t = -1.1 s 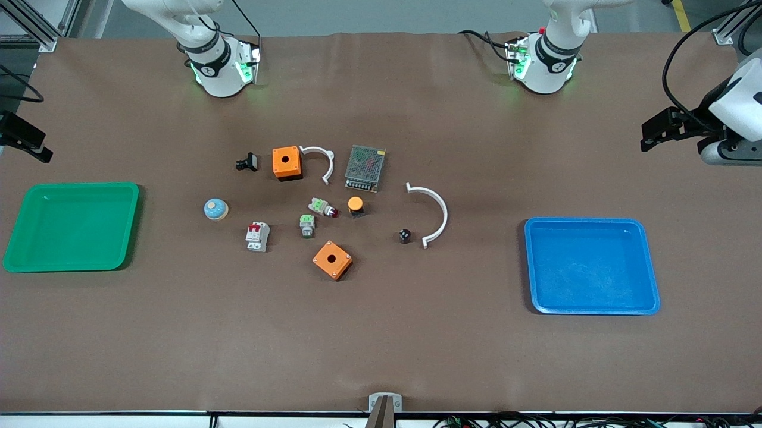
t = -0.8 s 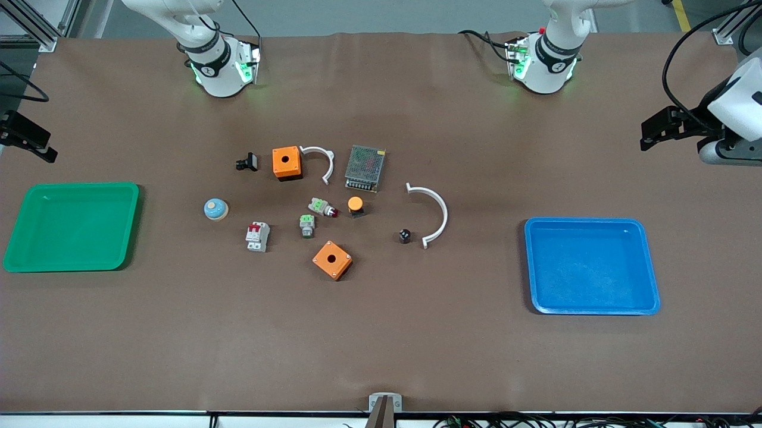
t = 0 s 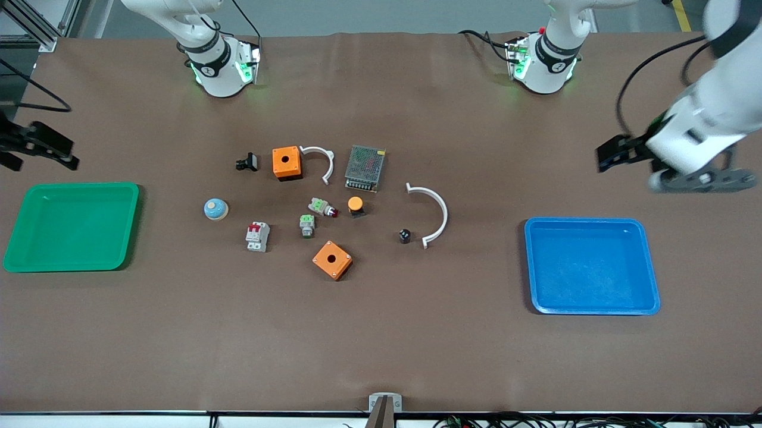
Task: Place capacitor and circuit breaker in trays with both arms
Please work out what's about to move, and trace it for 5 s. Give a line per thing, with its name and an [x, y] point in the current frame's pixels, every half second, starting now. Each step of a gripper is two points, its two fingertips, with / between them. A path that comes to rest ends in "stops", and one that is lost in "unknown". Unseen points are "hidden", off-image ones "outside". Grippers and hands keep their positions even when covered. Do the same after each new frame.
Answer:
white and red circuit breaker: [257, 237] [257, 237] [257, 237] [257, 237] [257, 237] [257, 237] [254, 237] [186, 228] [118, 219] [58, 212] [65, 216]
small black capacitor: [405, 235] [405, 235] [405, 235] [405, 235] hidden hidden hidden hidden hidden [584, 266] [591, 264]
robot's left gripper: [601, 168]/[650, 168] [509, 209]/[550, 207] [444, 225]/[479, 217] [408, 237]/[439, 226] [389, 241]/[413, 229] [391, 241]/[411, 230] [396, 240]/[406, 234] [419, 260]/[428, 252] [517, 272]/[529, 264] [583, 266]/[595, 261] [609, 262]/[621, 260]
robot's right gripper: [24, 167]/[76, 166] [95, 200]/[142, 194] [165, 228]/[202, 222] [221, 234]/[254, 232] [230, 240]/[262, 238] [236, 239]/[266, 238] [252, 238]/[264, 237] [230, 236]/[244, 236] [105, 227]/[120, 227] [46, 211]/[61, 211] [62, 216]/[75, 216]

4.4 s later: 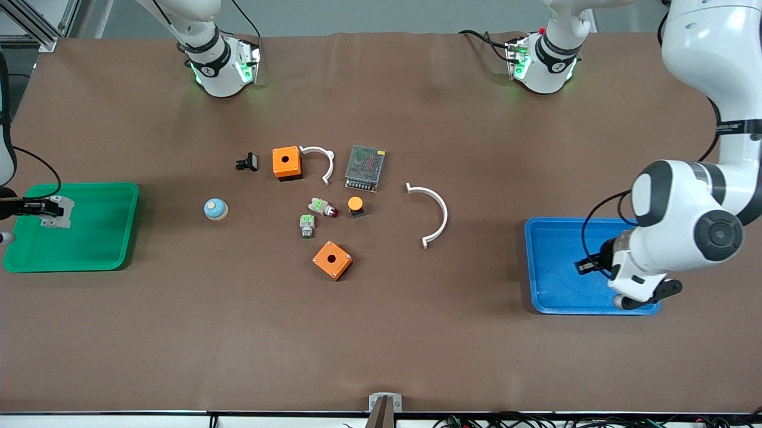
white and red circuit breaker: [57, 212] [64, 216] [71, 220] stops
small black capacitor: [583, 266] [590, 264] [597, 262] stops
robot's left gripper: [577, 267]/[590, 263] [609, 262]/[621, 260] [602, 263]/[613, 261] [594, 266]/[612, 264] [613, 278]/[650, 275] [652, 231]/[699, 229] [649, 156]/[701, 155] [657, 140]/[707, 138] [647, 139]/[697, 138] [645, 140]/[696, 139] [651, 144]/[703, 143]
robot's right gripper: [46, 212]/[61, 212] [61, 216]/[74, 215] [61, 221]/[74, 220] [53, 222]/[74, 222] [3, 210]/[41, 209] [44, 191]/[87, 191] [74, 185]/[116, 185] [62, 168]/[107, 169] [44, 167]/[90, 169] [12, 160]/[61, 162] [9, 155]/[58, 158]

